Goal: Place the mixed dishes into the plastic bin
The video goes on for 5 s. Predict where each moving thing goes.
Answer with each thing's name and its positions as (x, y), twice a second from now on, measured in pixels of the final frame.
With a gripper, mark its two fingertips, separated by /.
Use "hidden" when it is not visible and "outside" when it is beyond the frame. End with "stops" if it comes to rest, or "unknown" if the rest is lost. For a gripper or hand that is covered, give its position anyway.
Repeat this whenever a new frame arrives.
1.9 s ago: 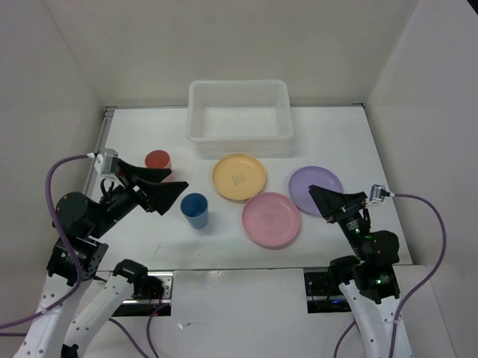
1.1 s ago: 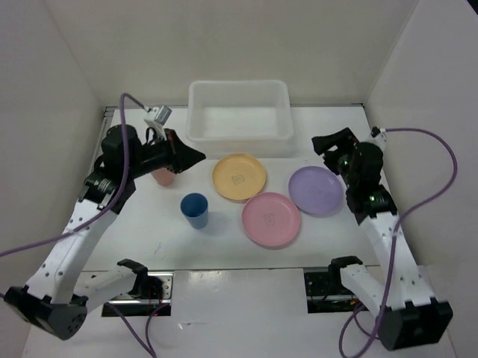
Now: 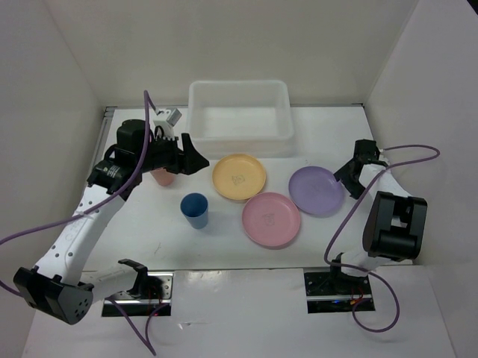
purple plate: (316, 191) (322, 175) (321, 170) (325, 159) (329, 123) (245, 106) (229, 103) (228, 120) stops
robot's right gripper: (340, 182)/(352, 195) (341, 192)/(344, 196) (341, 187)/(341, 187) (344, 178)/(344, 178) (349, 144)/(349, 144) (271, 116)/(271, 116) (250, 114)/(250, 114) (248, 127)/(248, 127) (245, 125)/(254, 130) (268, 65)/(293, 79) (291, 172)/(313, 182)

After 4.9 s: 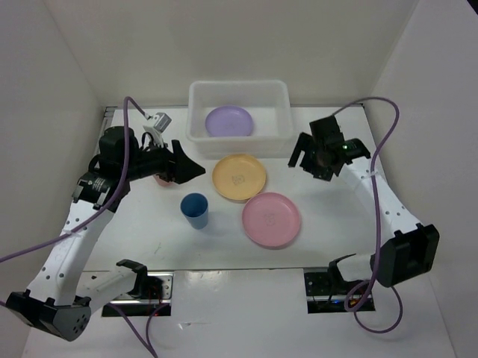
pink plate: (271, 219) (271, 219) (264, 221) (256, 219) (256, 213) (244, 165) (227, 107) (229, 107) (230, 115) (230, 121) (230, 121)
robot's right gripper: (290, 165)/(312, 174) (291, 194)/(311, 204) (278, 210)/(296, 218) (279, 216)/(284, 218) (282, 221)/(282, 221) (275, 184)/(275, 184) (252, 117)/(252, 117) (249, 113)/(249, 113) (250, 125)/(254, 128) (245, 100)/(263, 110) (249, 115)/(276, 124)

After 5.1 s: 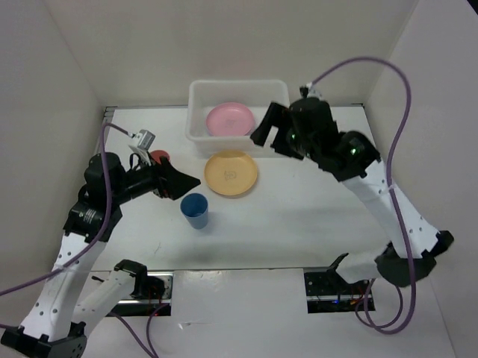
yellow plate: (231, 172) (231, 172) (231, 172) (225, 173) (228, 174) (237, 163) (239, 104) (231, 102) (230, 107) (233, 122) (235, 122)
robot's left gripper: (185, 174)/(199, 180) (184, 179)/(199, 183) (185, 178)/(200, 181) (186, 178)/(201, 181) (186, 179)/(201, 182) (187, 179)/(202, 181) (190, 176)/(205, 178) (192, 176)/(207, 178) (192, 176)/(208, 179) (190, 179)/(206, 182) (177, 190)/(193, 190)
robot's right gripper: (253, 135)/(278, 144) (262, 184)/(279, 196) (239, 182)/(252, 195) (233, 180)/(239, 189) (240, 190)/(240, 190) (259, 185)/(259, 185) (255, 120)/(255, 120) (248, 119)/(248, 119) (247, 118)/(248, 119) (239, 115)/(255, 125) (239, 75)/(254, 79)

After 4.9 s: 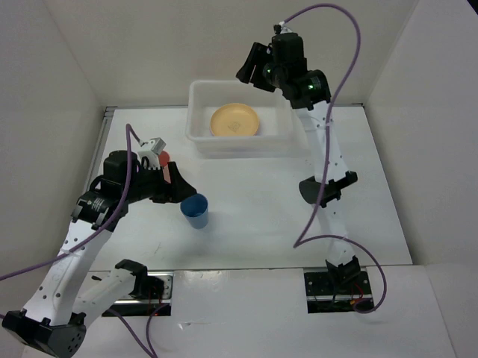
blue cup: (195, 210) (195, 210) (195, 210) (195, 210) (198, 210) (236, 143) (259, 84) (266, 99) (268, 104) stops
robot's left gripper: (178, 189)/(195, 190) (161, 174)/(180, 176) (152, 177)/(174, 178) (151, 177)/(174, 178) (152, 178)/(174, 179) (155, 181)/(178, 182) (158, 180)/(181, 182) (163, 181)/(186, 183) (164, 179)/(187, 180) (164, 181)/(187, 182) (165, 175)/(189, 175)
robot's right gripper: (238, 76)/(254, 81) (234, 139)/(252, 138) (216, 188)/(231, 186) (201, 203)/(215, 200) (208, 204)/(208, 204) (252, 141)/(252, 141) (273, 89)/(273, 89) (279, 101)/(279, 101) (279, 108)/(281, 109) (271, 98)/(287, 105) (258, 61)/(281, 70)

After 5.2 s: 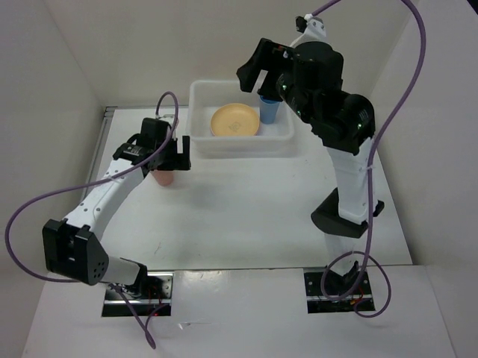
red cup: (160, 167) (160, 167) (160, 170) (190, 130) (234, 121) (252, 122) (258, 125) (262, 127) (267, 130) stops
robot's left gripper: (164, 164)/(189, 164) (161, 158)/(182, 157) (170, 166)/(170, 166) (200, 128)/(200, 128) (249, 111)/(249, 111) (262, 115)/(262, 115) (265, 128)/(265, 128) (264, 128)/(268, 130) (261, 121)/(271, 125) (229, 71)/(257, 78) (159, 119)/(192, 122)
robot's right gripper: (241, 70)/(269, 76) (277, 106)/(305, 113) (319, 118)/(345, 129) (306, 115)/(331, 125) (300, 120)/(323, 129) (312, 117)/(334, 126) (302, 121)/(324, 129) (300, 122)/(321, 130) (301, 123)/(324, 131) (344, 123)/(362, 136) (277, 159)/(301, 168)

